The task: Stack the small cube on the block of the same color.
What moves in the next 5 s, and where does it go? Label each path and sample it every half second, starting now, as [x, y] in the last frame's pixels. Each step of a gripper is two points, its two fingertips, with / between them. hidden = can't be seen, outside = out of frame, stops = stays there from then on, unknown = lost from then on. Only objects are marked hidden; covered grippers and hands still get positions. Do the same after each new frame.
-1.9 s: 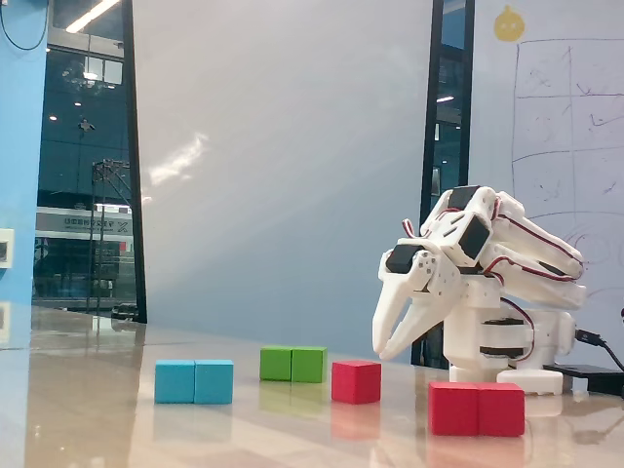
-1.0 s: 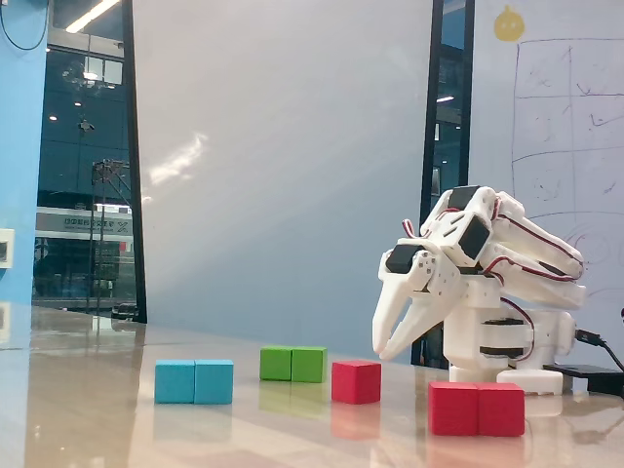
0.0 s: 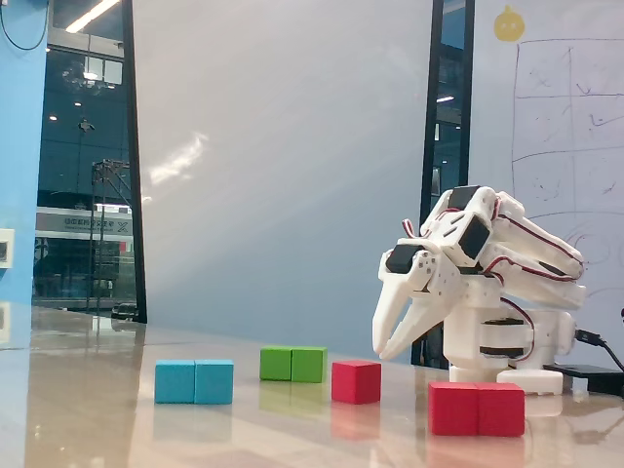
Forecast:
gripper: [383, 356]/[383, 356] [383, 356]/[383, 356] [377, 344]/[377, 344] [325, 240]/[325, 240] [319, 289]/[319, 289] [326, 314]/[326, 314] [356, 332]/[356, 332] [373, 333]/[364, 334] [379, 332]/[334, 337] [382, 366]/[339, 373] [383, 380]/[341, 389]

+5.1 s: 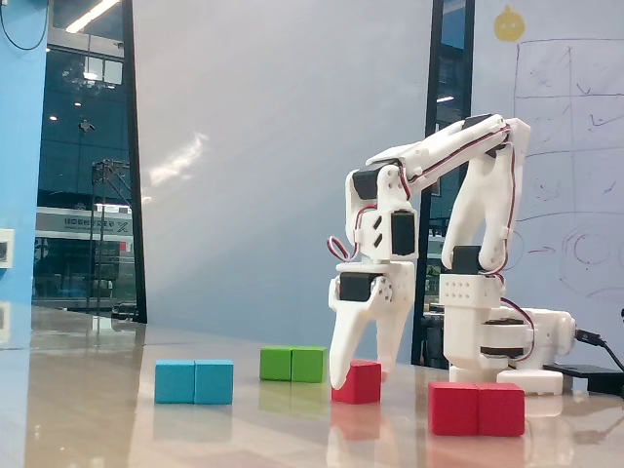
small red cube: [356, 381] [356, 381] [356, 381] [356, 381] [359, 381] [362, 381] [344, 348] [340, 302] [406, 259] [475, 275] [481, 323]
gripper: [382, 382]/[340, 392] [378, 388]/[340, 396] [369, 387]/[334, 393] [369, 387]/[333, 393] [369, 387]/[345, 391] [369, 387]/[346, 391] [357, 374]/[334, 373] [339, 319]/[319, 306] [395, 262]/[390, 239] [471, 302]/[479, 284] [472, 351]/[479, 342]

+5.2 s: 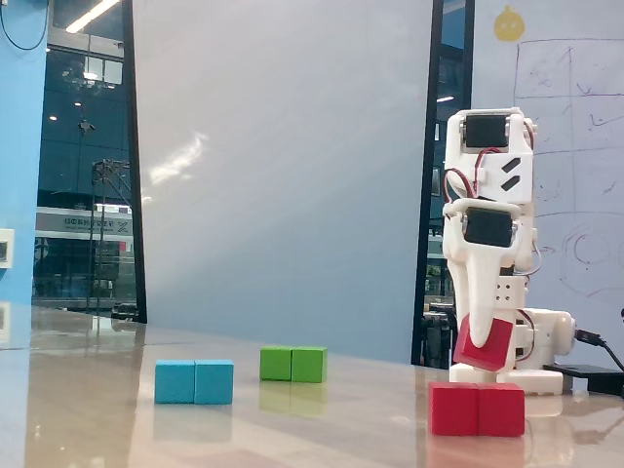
small red cube: [484, 342] [484, 354] [482, 358] [480, 362] stops
gripper: [472, 353]/[479, 346] [472, 365]/[479, 359] [472, 363]/[479, 356] [471, 362]/[480, 352] [411, 331]/[406, 313] [307, 281]/[296, 269] [353, 333]/[353, 333] [359, 344]/[359, 344] [379, 356]/[379, 356] [380, 353]/[380, 353] [385, 356]/[385, 356]

